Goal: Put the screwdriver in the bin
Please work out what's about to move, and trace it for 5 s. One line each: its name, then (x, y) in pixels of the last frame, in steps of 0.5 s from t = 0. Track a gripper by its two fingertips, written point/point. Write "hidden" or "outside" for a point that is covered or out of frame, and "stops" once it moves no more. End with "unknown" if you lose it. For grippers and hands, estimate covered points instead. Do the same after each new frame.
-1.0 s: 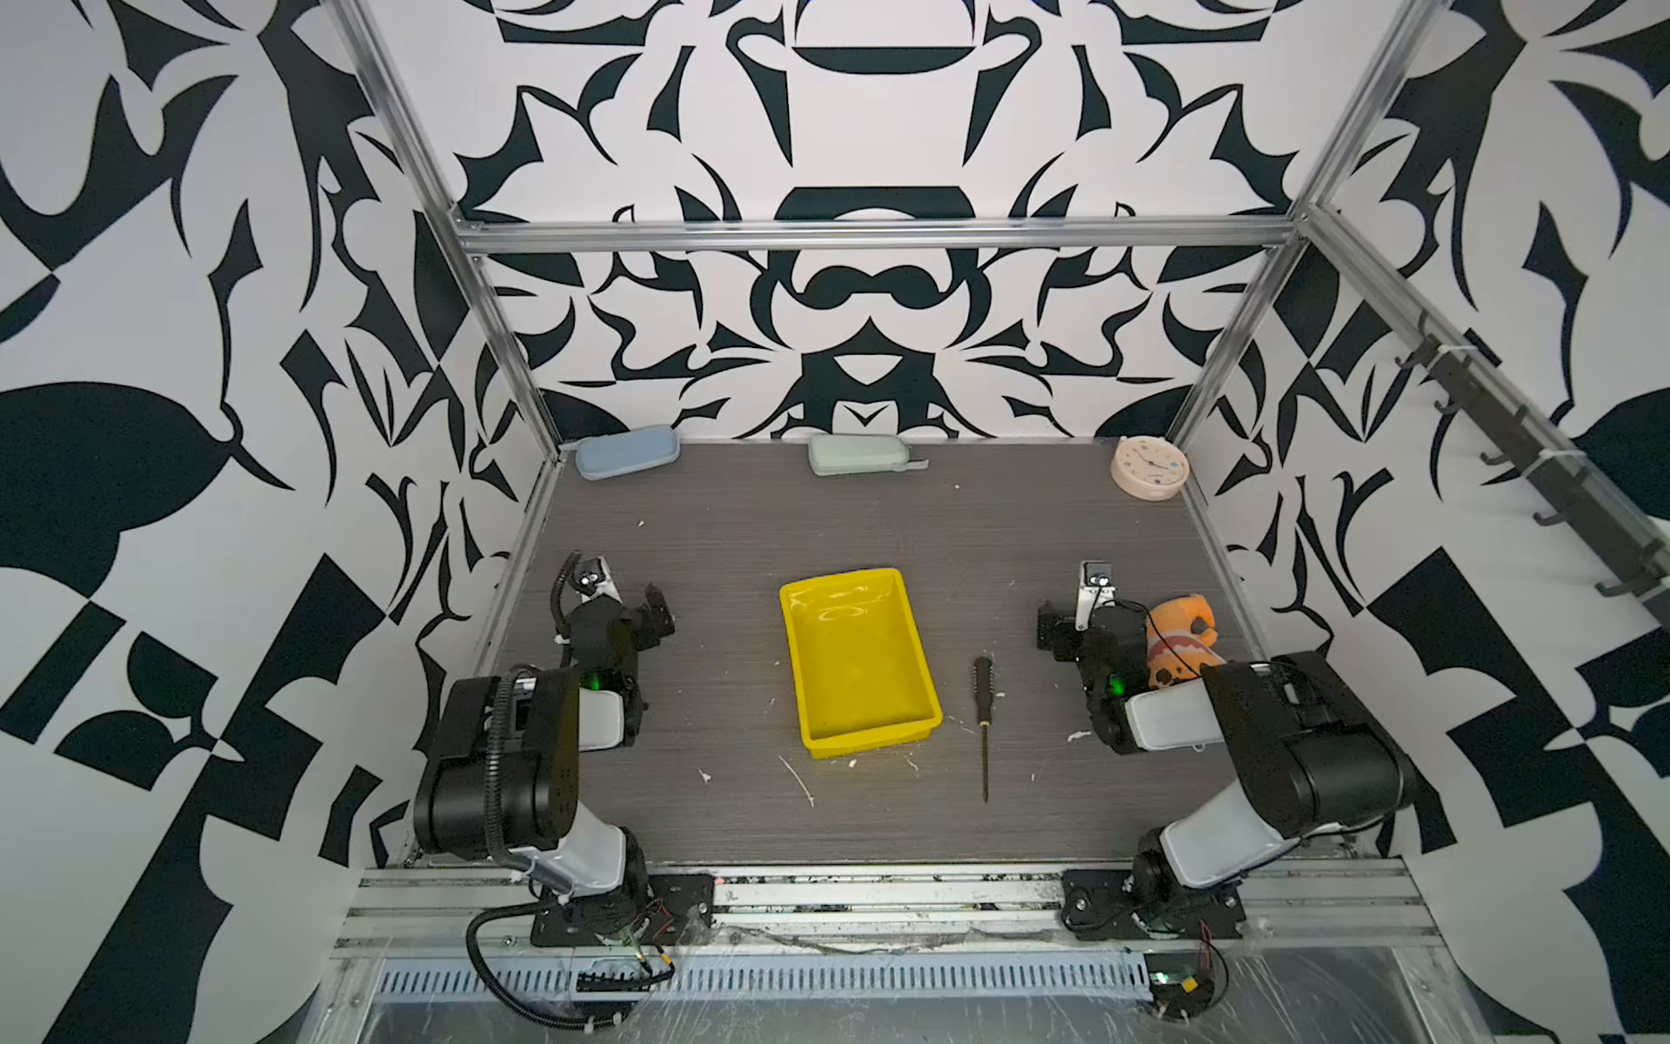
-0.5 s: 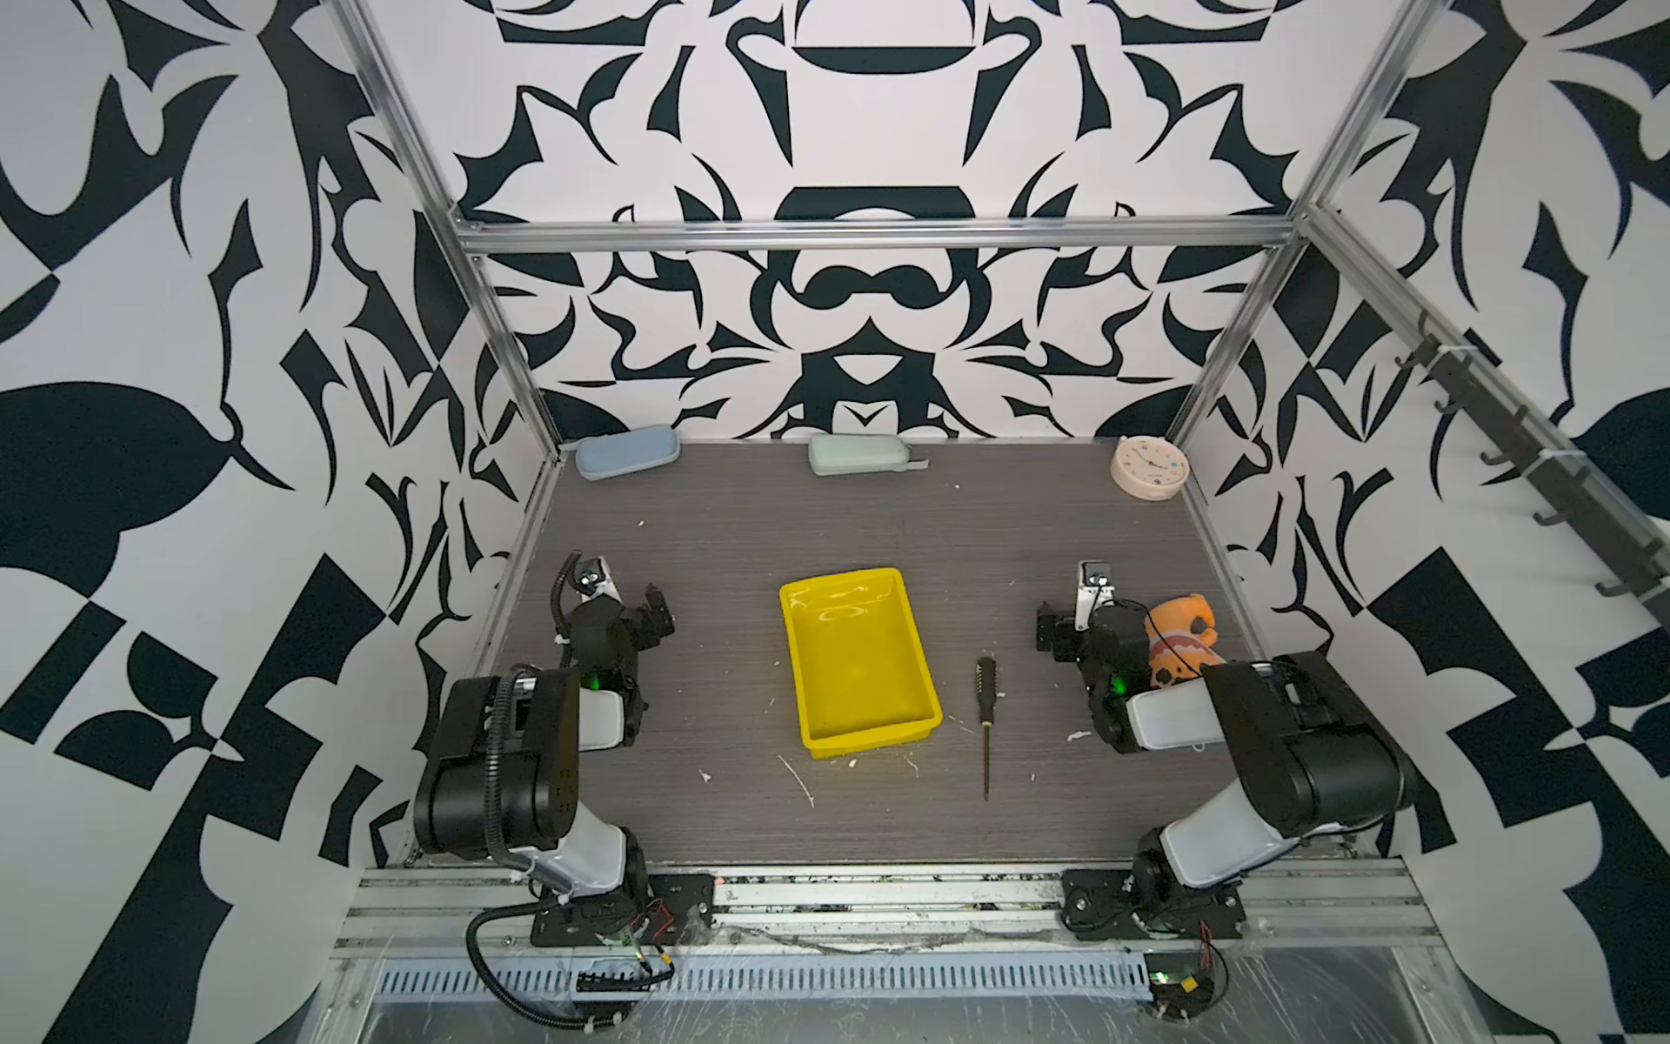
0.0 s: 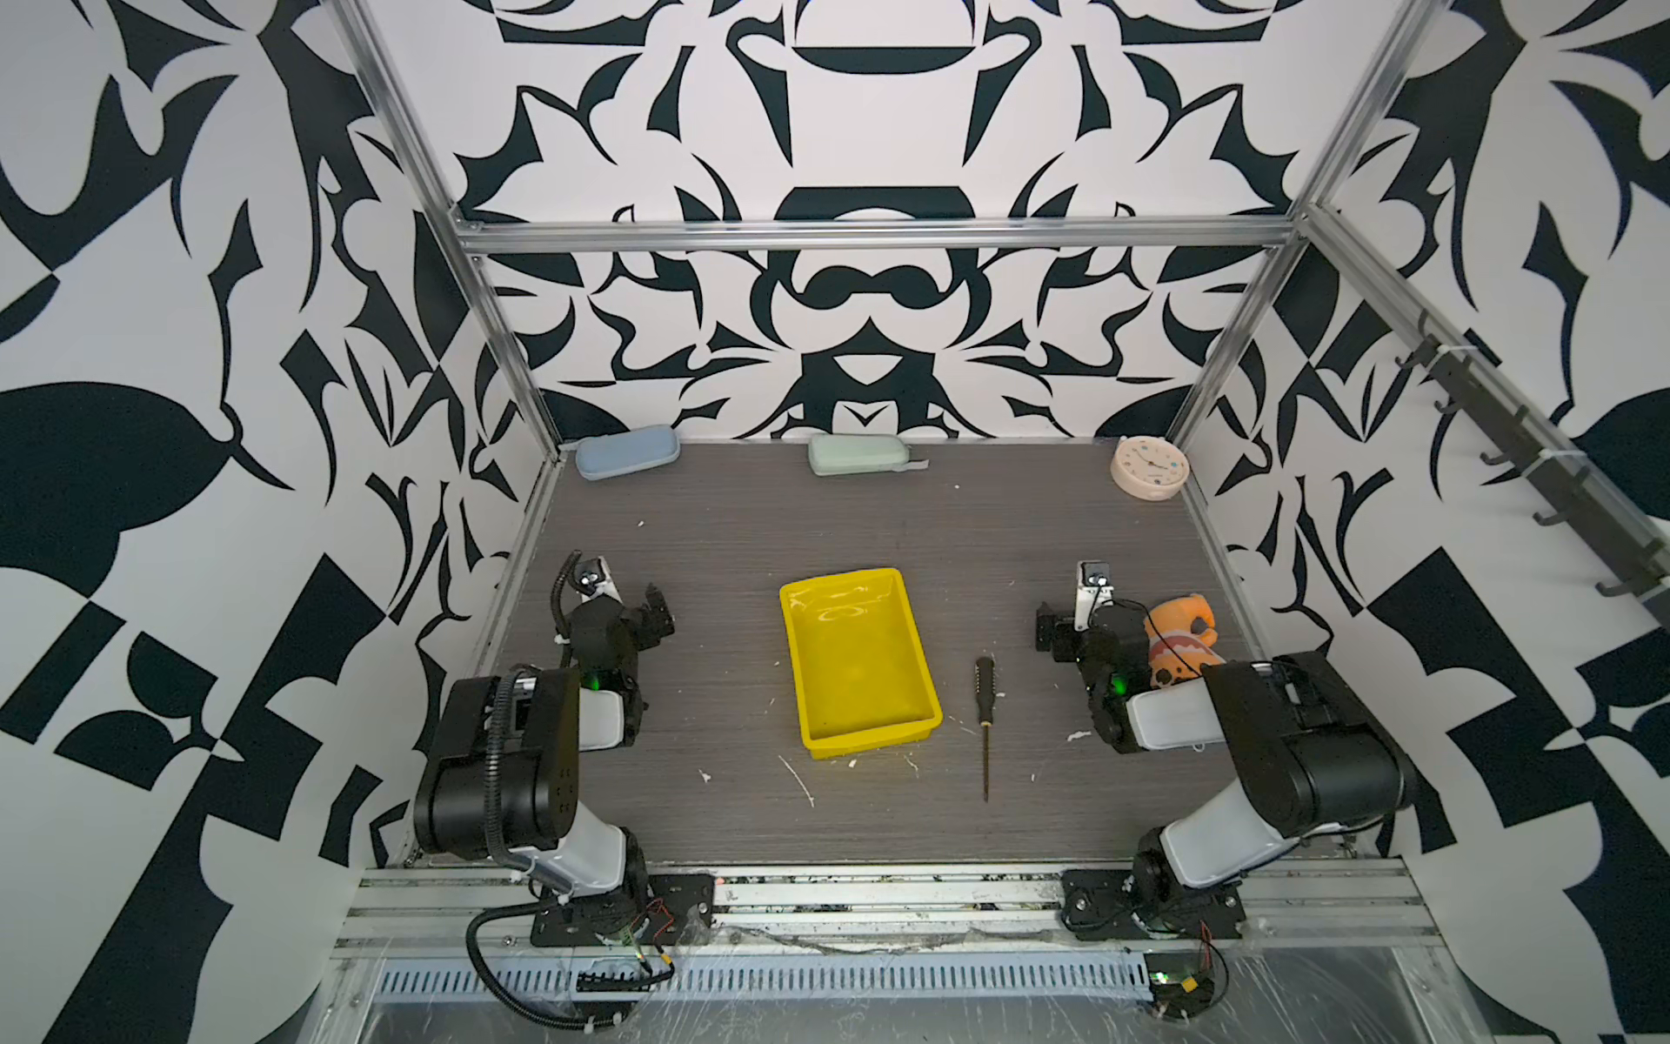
black-handled screwdriver: (984, 718) (984, 718) (984, 718) (984, 718) (984, 718) (984, 718) (984, 718) (984, 718) (984, 718) (993, 715) (958, 592)
left gripper: (665, 629)/(639, 634) (665, 629)/(639, 634) (673, 619)/(644, 624) (656, 592)/(627, 595) (645, 670)/(617, 668) (641, 688)/(612, 682) (637, 706)/(608, 701) stops
right gripper: (1041, 645)/(1070, 650) (1046, 645)/(1075, 650) (1056, 635)/(1085, 640) (1154, 605)/(1185, 610) (1144, 613)/(1175, 618) (1065, 625)/(1095, 630) (986, 685)/(1015, 685) (974, 689)/(1003, 689) (976, 699)/(1002, 699) (986, 704)/(1004, 704) (947, 592)/(965, 592)

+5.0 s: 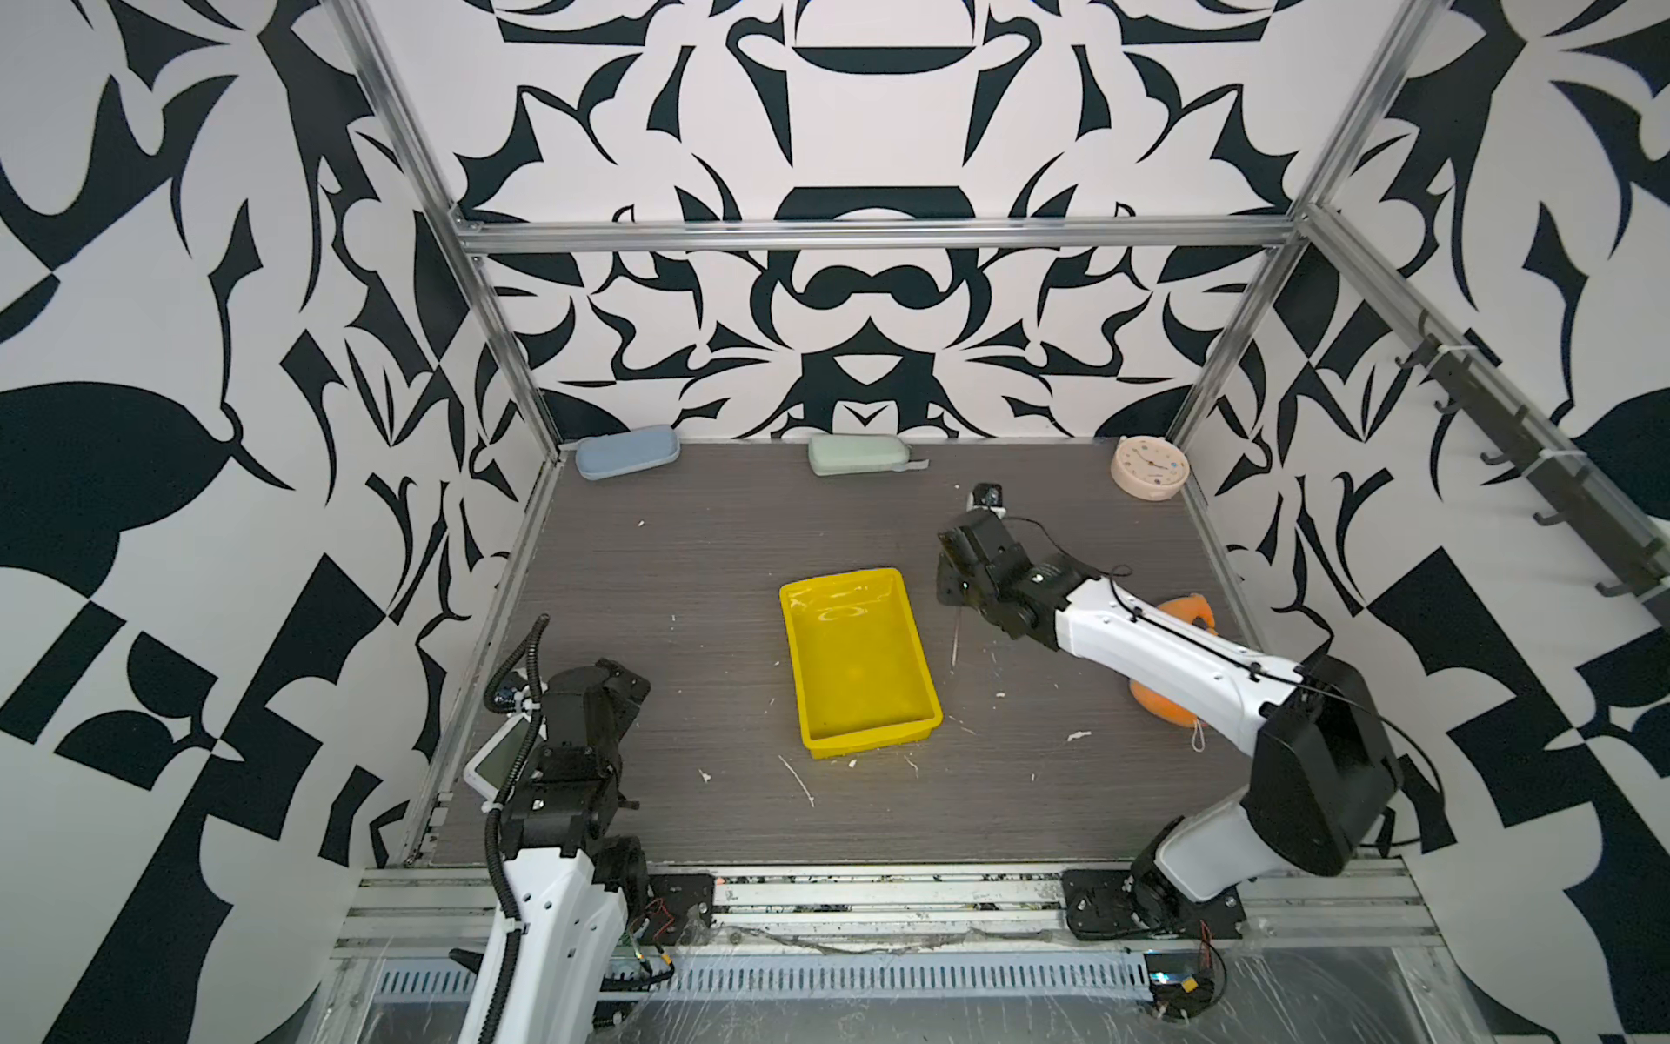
black-handled screwdriver: (958, 592) (856, 626) (849, 631) (846, 650) (856, 659) stops
left gripper: (639, 707)/(611, 702) (639, 707)/(611, 702) (639, 707)/(611, 702) (639, 707)/(611, 702) (639, 707)/(611, 702) (639, 707)/(611, 702) (642, 707)/(613, 702) (647, 710)/(618, 705) (657, 686)/(629, 684) (666, 595)/(637, 600) (674, 634)/(646, 637)
right gripper: (947, 592)/(965, 592) (845, 624)/(864, 624) (841, 626)/(859, 626) (836, 645)/(856, 645) (841, 646)/(868, 646) (989, 615)/(1018, 620) (1083, 650)/(1112, 655) (1057, 637)/(1085, 642) stops

